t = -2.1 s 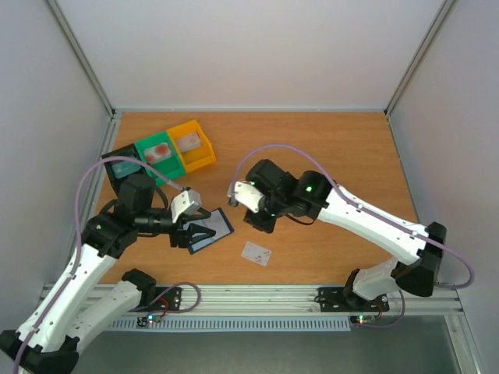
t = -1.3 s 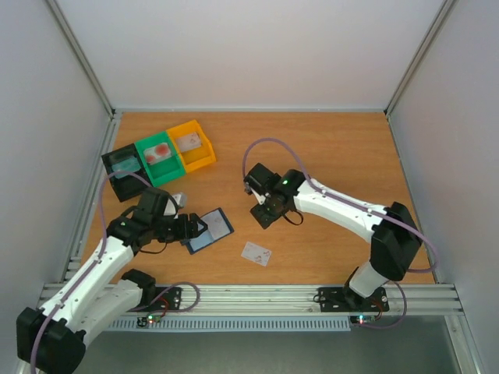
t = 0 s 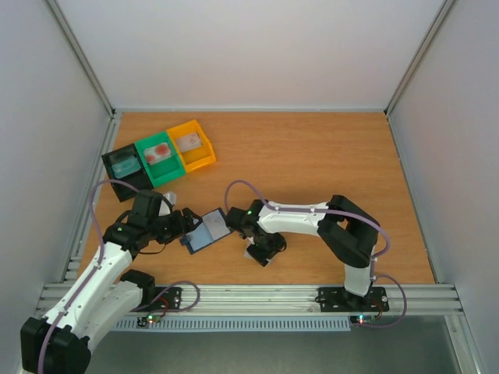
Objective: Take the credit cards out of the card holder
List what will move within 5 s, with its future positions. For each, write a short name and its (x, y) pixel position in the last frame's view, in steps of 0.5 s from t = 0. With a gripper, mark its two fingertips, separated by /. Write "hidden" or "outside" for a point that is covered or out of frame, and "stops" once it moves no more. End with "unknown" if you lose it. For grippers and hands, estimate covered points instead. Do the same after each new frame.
white credit card: (259, 254) (259, 251) (259, 251) (259, 251) (259, 251) (259, 251) (269, 249) (279, 248) stops
robot's left gripper: (184, 228)/(201, 219) (185, 227)/(201, 218) (202, 235)/(218, 229) (221, 239)/(236, 236) (236, 236)/(238, 245) (236, 257)/(232, 263) (253, 246)/(249, 250) (272, 234)/(269, 238) (267, 222)/(263, 235) (210, 194)/(230, 212) (189, 204)/(213, 207)
robot's right gripper: (268, 264)/(273, 252) (278, 248)/(292, 233) (274, 217)/(299, 204) (270, 242)/(286, 237) (268, 249)/(280, 247) (269, 247)/(278, 246) (264, 244)/(274, 245) (289, 220)/(300, 222) (298, 226)/(321, 223) (269, 251)/(288, 233) (271, 256)/(286, 238)

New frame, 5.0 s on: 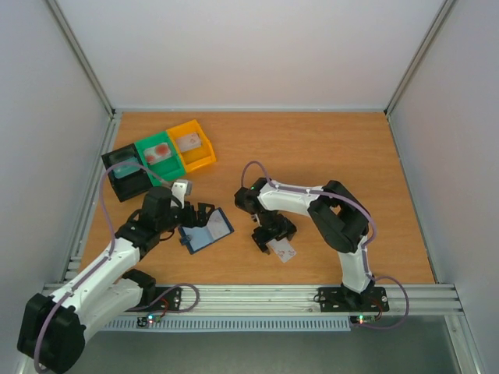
white credit card: (282, 249) (297, 243) (323, 241) hidden hidden (327, 236) (335, 217) (339, 206) (342, 209) (344, 208) (351, 207)
robot's left gripper: (189, 203)/(213, 206) (190, 200)/(214, 203) (189, 198)/(212, 201) (188, 196)/(212, 199) (188, 196)/(211, 199) stops
robot's right gripper: (272, 255)/(286, 239) (290, 246)/(303, 238) (331, 221)/(345, 221) (317, 236)/(317, 236) (313, 261)/(313, 261) (322, 249)/(322, 249) (324, 219)/(324, 219) (328, 200)/(328, 200) (321, 197)/(321, 197) (322, 212)/(322, 212) (340, 216)/(340, 216)

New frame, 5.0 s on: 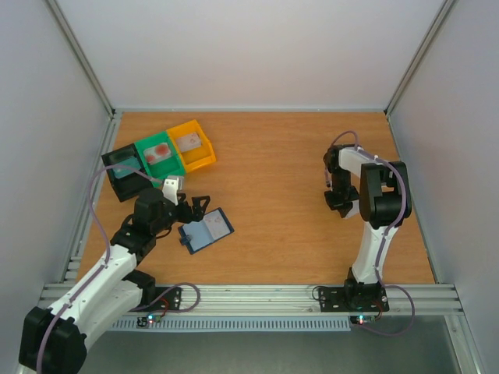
white credit card: (352, 207) (363, 198) hidden hidden hidden (395, 188) (395, 190) (397, 191) hidden hidden hidden
robot's right gripper: (343, 217)/(343, 217) (353, 203)/(353, 203) (371, 203)/(371, 203) (385, 205)/(385, 205) (393, 201)/(393, 201) (376, 179)/(376, 179) (385, 187)/(385, 187) (388, 189)/(388, 189) (397, 194)/(397, 194) (395, 195)/(396, 195) (409, 195)/(416, 199)

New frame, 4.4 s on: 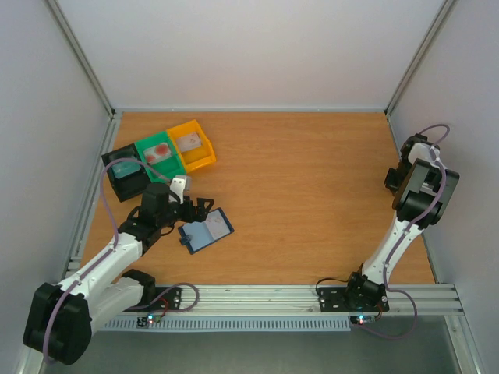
robot's left gripper: (189, 197)/(212, 201) (189, 196)/(212, 200) (197, 191)/(218, 200) (212, 185)/(229, 199) stops
robot's right gripper: (395, 196)/(396, 196) (404, 195)/(410, 197) (401, 193)/(423, 204) (394, 193)/(417, 204) stops

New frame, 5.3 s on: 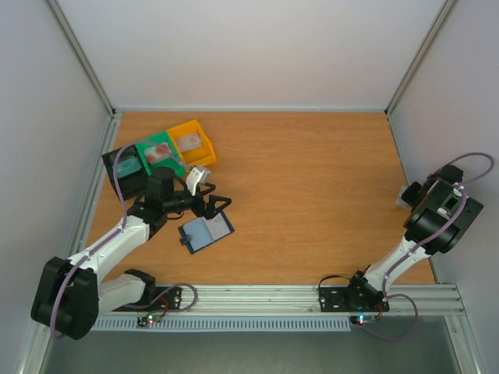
robot's right gripper: (406, 200)/(415, 204) (397, 198)/(421, 210) (401, 201)/(416, 208) (403, 202)/(417, 208) (406, 205)/(424, 212) (400, 201)/(426, 212) (400, 200)/(418, 208) (404, 204)/(419, 212) (401, 203)/(423, 216) (404, 204)/(418, 213) (406, 206)/(418, 212)

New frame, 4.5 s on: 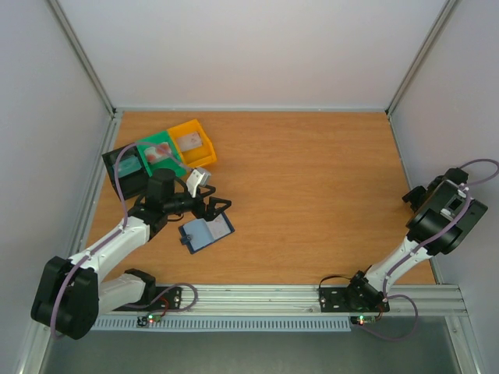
white credit card: hidden hidden hidden hidden hidden hidden hidden (283, 152) (231, 220) (222, 235) (223, 230)
robot's left gripper: (215, 189)/(230, 203) (215, 189)/(230, 203) (215, 189)/(230, 203) (215, 191)/(230, 205) (215, 191)/(230, 205) (215, 191)/(230, 205) (212, 188)/(228, 203) (212, 183)/(219, 212) (204, 214)/(204, 243) (207, 240)/(207, 242) (211, 234)/(211, 234)
robot's right gripper: (405, 204)/(418, 213) (406, 206)/(418, 212) (402, 205)/(420, 216) (405, 208)/(432, 216) (414, 210)/(429, 211) (419, 208)/(419, 208) (419, 153)/(419, 153) (279, 155)/(279, 155) (230, 223)/(230, 223) (220, 235)/(220, 235) (238, 243)/(232, 214)

